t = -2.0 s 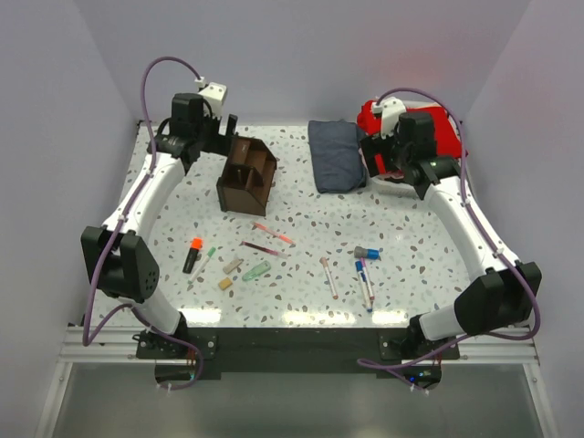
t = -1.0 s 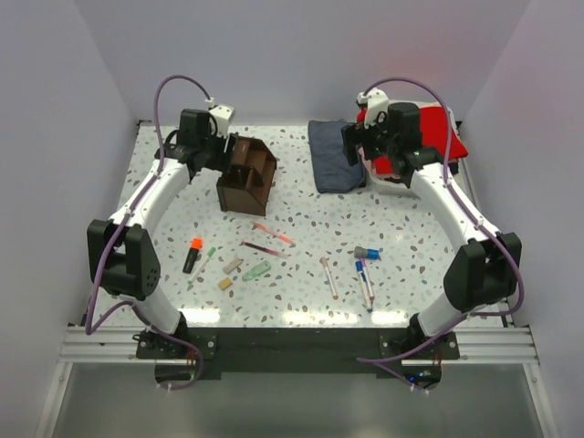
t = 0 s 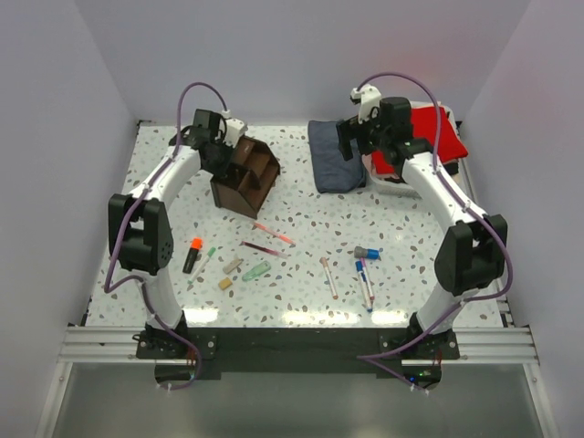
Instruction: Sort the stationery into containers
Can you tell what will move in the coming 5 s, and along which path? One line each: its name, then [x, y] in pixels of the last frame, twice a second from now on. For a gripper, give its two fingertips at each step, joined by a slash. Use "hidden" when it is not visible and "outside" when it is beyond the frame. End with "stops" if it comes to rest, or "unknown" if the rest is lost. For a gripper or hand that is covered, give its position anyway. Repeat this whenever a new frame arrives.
brown wooden desk organizer: [245, 176] [255, 172] [265, 165] [272, 165] [277, 165] stops
black highlighter with orange cap: [193, 255] [193, 255] [193, 255] [193, 255] [193, 255] [193, 255] [193, 255] [193, 255] [193, 255] [193, 250] [225, 166]
slim orange pen: [273, 233] [270, 237] [267, 244] stops
robot's left gripper: [223, 172]/[227, 174] [233, 157]/[235, 160] [251, 140]/[252, 144] [264, 138]/[264, 143] [272, 125]/[273, 141] [235, 98]/[249, 133] [188, 215]/[208, 227] [183, 233]/[201, 242] [189, 245]/[203, 252] [195, 248]/[202, 251] [220, 139]/[226, 145]
robot's right gripper: [339, 147]/[366, 133] [337, 154]/[362, 139] [335, 155]/[358, 140] [333, 158]/[356, 144] [332, 157]/[355, 143] [332, 171]/[354, 155] [330, 187]/[352, 172] [333, 185]/[356, 170] [334, 188]/[357, 172] [337, 191]/[360, 176] [338, 188]/[362, 173]

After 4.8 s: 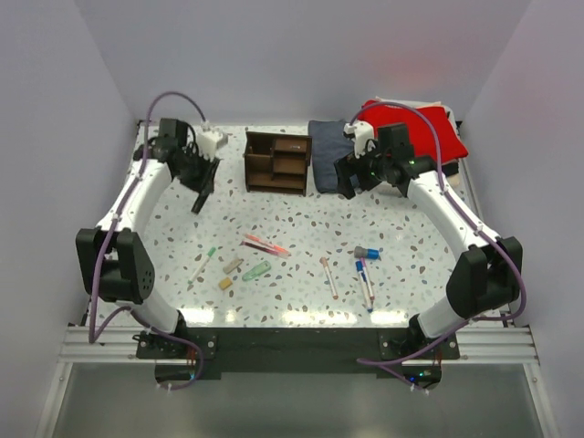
black highlighter with orange cap: [203, 196] [252, 128] [260, 128] [263, 139] [263, 151] stops
robot's left gripper: [206, 187]/[213, 191] [255, 121]/[260, 127] [265, 115]/[270, 121] [266, 121]/[270, 126] [258, 112]/[268, 128] [247, 186]/[246, 203] [260, 237]/[257, 245] [274, 247]/[272, 251] [277, 248]/[275, 252] [276, 250]/[275, 253] [282, 246]/[281, 252]
robot's right gripper: [338, 190]/[361, 175] [340, 186]/[364, 171] [342, 186]/[366, 171] [341, 188]/[365, 173] [340, 186]/[364, 171] [341, 194]/[364, 176] [344, 205]/[366, 185] [346, 210]/[366, 191] stops

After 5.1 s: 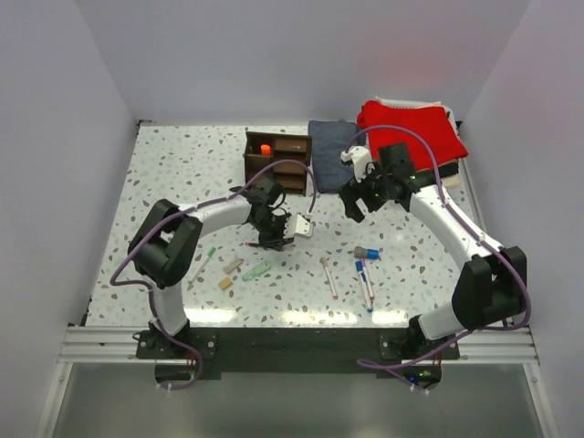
dark magenta pen: [268, 245] [271, 224] [261, 141] [266, 125] [264, 138] [266, 143] [266, 145] hidden [266, 145] stops
slim orange pen: [273, 234] [273, 233] [273, 233] [273, 233] [273, 233] [273, 233] [273, 233] [273, 233] [273, 233] [274, 228] [278, 214]
robot's left gripper: [282, 246]/[281, 251] [279, 249]/[279, 250] [271, 132]/[271, 133] [274, 113]/[274, 114] [271, 127]/[271, 128] [255, 113]/[257, 121] [257, 181]/[256, 190] [284, 111]/[287, 127] [280, 226]/[276, 237] [283, 236]/[280, 244] [289, 224]/[286, 233]
robot's right gripper: [347, 214]/[366, 195] [347, 214]/[366, 195] [344, 203]/[364, 186] [347, 202]/[367, 184] [346, 198]/[366, 180] [345, 198]/[365, 181] [346, 211]/[365, 192] [347, 209]/[366, 189] [354, 219]/[373, 199] stops

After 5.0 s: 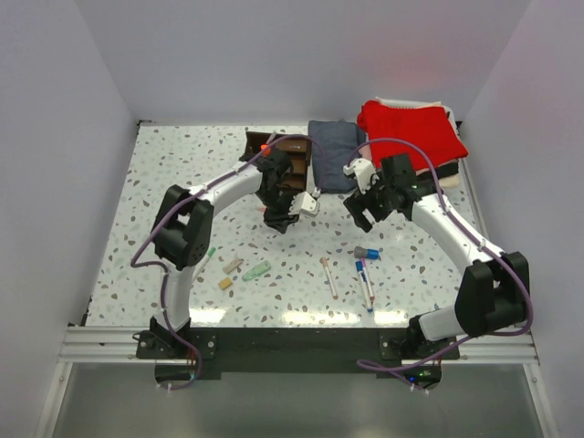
slim orange pen: [278, 214] [282, 207] [283, 198] [281, 196] [282, 198] [283, 199] [287, 196] [269, 153] [255, 123] [259, 132] [266, 141]
robot's left gripper: [289, 225]/[286, 233] [294, 211]/[292, 222] [296, 202]/[294, 212] [296, 190]/[294, 201] [296, 195]/[294, 207] [295, 201]/[295, 207] [294, 212]/[294, 213] [282, 131]/[282, 131] [261, 118]/[261, 118] [263, 118]/[263, 119] [270, 123]/[271, 128]
robot's right gripper: [357, 223]/[376, 203] [358, 224]/[377, 204] [359, 225]/[378, 206] [358, 223]/[377, 205] [358, 223]/[377, 205] [357, 224]/[375, 206] [357, 223]/[374, 206] [357, 208]/[375, 191] stops

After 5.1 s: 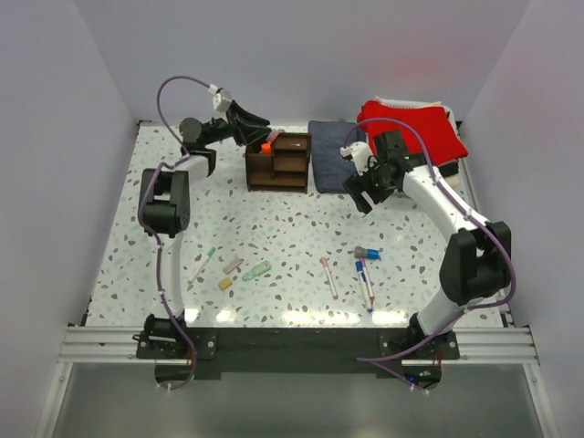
white marker with green cap: [202, 265] [202, 265] [202, 265] [202, 265] [202, 265] [202, 265] [202, 265] [225, 197] [249, 144] [266, 131] [264, 120]
robot's left gripper: [269, 122]/[271, 128] [214, 143]/[216, 152] [205, 126]/[210, 141] [194, 193]/[208, 196] [193, 237]/[204, 242] [199, 256]/[208, 263] [201, 258]/[207, 263] [217, 237]/[217, 237] [261, 127]/[261, 128] [271, 126]/[272, 127] [266, 114]/[266, 115]
robot's right gripper: [359, 209]/[378, 192] [355, 206]/[373, 189] [351, 207]/[369, 190] [359, 213]/[379, 194] [363, 218]/[385, 200] [363, 218]/[385, 200] [363, 218]/[385, 200] [363, 221]/[385, 202] [362, 220]/[384, 202] [361, 218]/[382, 199] [359, 216]/[380, 197]

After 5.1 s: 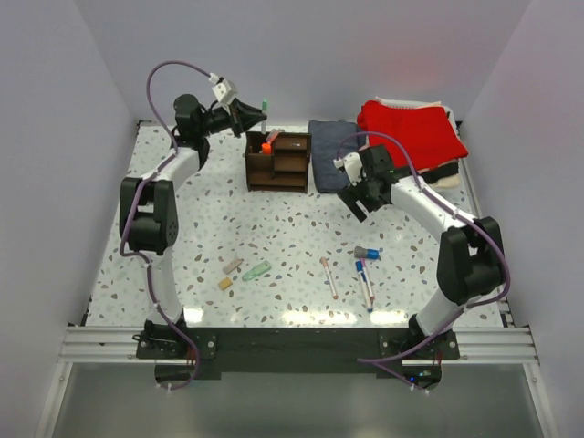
white marker with green cap: [264, 119] [265, 131] [262, 142] stops
white marker with peach cap: [328, 277] [328, 277] [328, 277] [328, 277] [328, 277] [328, 277] [328, 277] [328, 277] [335, 277] [311, 237] [279, 190]
robot's left gripper: [266, 114]/[266, 115] [266, 127]/[267, 127] [263, 129]/[267, 134] [248, 135]/[254, 146] [243, 221]/[248, 232] [231, 205]/[240, 214] [217, 196]/[227, 205] [214, 199]/[225, 207] [212, 197]/[223, 206] [210, 184]/[222, 193] [212, 171]/[224, 179]
robot's right gripper: [359, 215]/[379, 197] [358, 212]/[378, 194] [358, 212]/[378, 194] [357, 211]/[378, 193] [357, 220]/[373, 199] [344, 250]/[364, 241] [333, 270]/[348, 263] [322, 272]/[335, 266] [328, 270]/[333, 267] [307, 246]/[307, 246] [258, 146]/[259, 146]

